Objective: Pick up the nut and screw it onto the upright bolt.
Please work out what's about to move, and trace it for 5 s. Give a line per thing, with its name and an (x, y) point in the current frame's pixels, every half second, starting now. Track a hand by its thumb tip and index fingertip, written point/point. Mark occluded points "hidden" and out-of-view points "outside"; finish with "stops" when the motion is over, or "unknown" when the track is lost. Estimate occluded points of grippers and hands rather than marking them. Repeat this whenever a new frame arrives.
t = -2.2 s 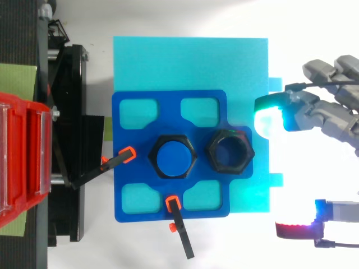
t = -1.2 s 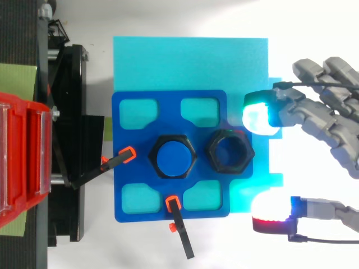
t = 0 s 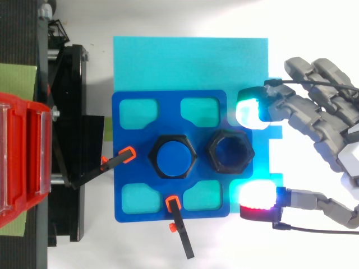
black hex nut: (230, 152) (229, 156) (227, 163) (229, 164) (226, 171) (244, 180) (239, 179) (216, 174) (183, 164) (175, 157) (177, 150)
five-fingered robot hand: (250, 193)/(247, 117) (242, 196)/(238, 121) (232, 200)/(228, 129) (231, 199)/(231, 131) (229, 206)/(227, 138) (255, 219)/(240, 143) (257, 224)/(232, 134) (240, 224)/(206, 120) (205, 209)/(174, 119) (194, 197)/(165, 115) (195, 190)/(166, 110)

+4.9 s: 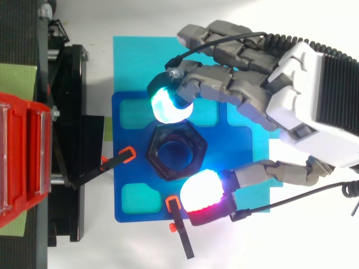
black hex nut: (176, 150) (178, 151) (178, 159) (177, 160) (175, 156) (174, 156) (174, 161) (173, 160) (173, 155) (171, 156) (168, 160)
five-fingered robot hand: (195, 190)/(166, 109) (196, 191)/(168, 111) (197, 196)/(167, 118) (196, 197)/(166, 119) (194, 192)/(165, 115) (193, 192)/(165, 115) (192, 198)/(163, 121) (193, 197)/(163, 120) (195, 189)/(164, 113) (195, 189)/(164, 113) (192, 193)/(158, 118)

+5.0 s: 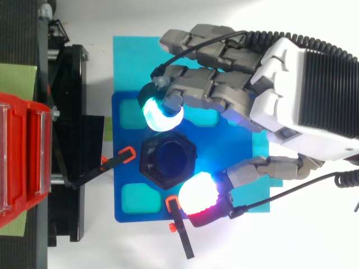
black hex nut: (168, 160) (169, 160) (174, 161) (175, 163) (172, 161) stops
five-fingered robot hand: (192, 193)/(158, 118) (194, 193)/(160, 118) (198, 193)/(164, 122) (199, 194)/(165, 123) (197, 193)/(154, 120) (196, 195)/(144, 114) (195, 210)/(135, 123) (194, 229)/(126, 137) (192, 247)/(117, 150) (191, 259)/(112, 158) (188, 263)/(112, 165)

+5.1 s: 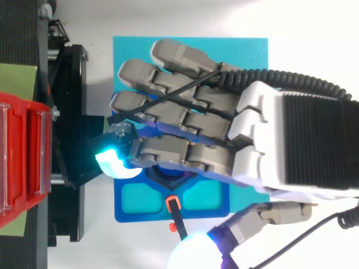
five-fingered robot hand: (188, 263)/(113, 166) (175, 251)/(111, 163) (176, 254)/(116, 169) (177, 257)/(122, 175) (178, 248)/(127, 170) (180, 232)/(133, 159) (181, 215)/(139, 148) (184, 199)/(147, 137) (188, 183)/(156, 126) (191, 169)/(154, 112) (190, 178)/(117, 102)

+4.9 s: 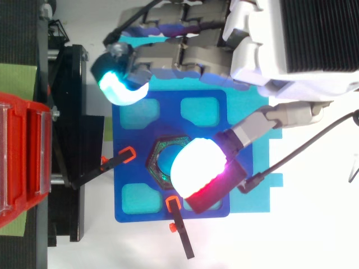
five-fingered robot hand: (191, 167)/(119, 91) (187, 222)/(111, 143) (190, 242)/(123, 170) (191, 239)/(132, 173) (193, 232)/(140, 172) (194, 214)/(142, 156) (198, 196)/(151, 140) (202, 170)/(161, 118) (194, 176)/(132, 115) (187, 188)/(111, 120) (185, 220)/(118, 155)

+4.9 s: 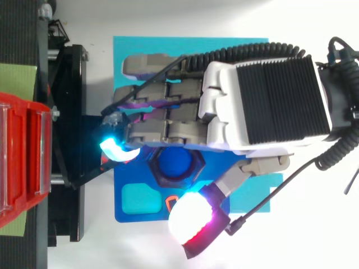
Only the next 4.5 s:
five-fingered robot hand: (185, 217)/(117, 151) (185, 231)/(121, 170) (186, 219)/(131, 165) (190, 192)/(142, 142) (193, 178)/(147, 126) (195, 169)/(142, 112) (194, 175)/(127, 111) (188, 211)/(117, 145) (187, 227)/(117, 160) (188, 225)/(125, 160)

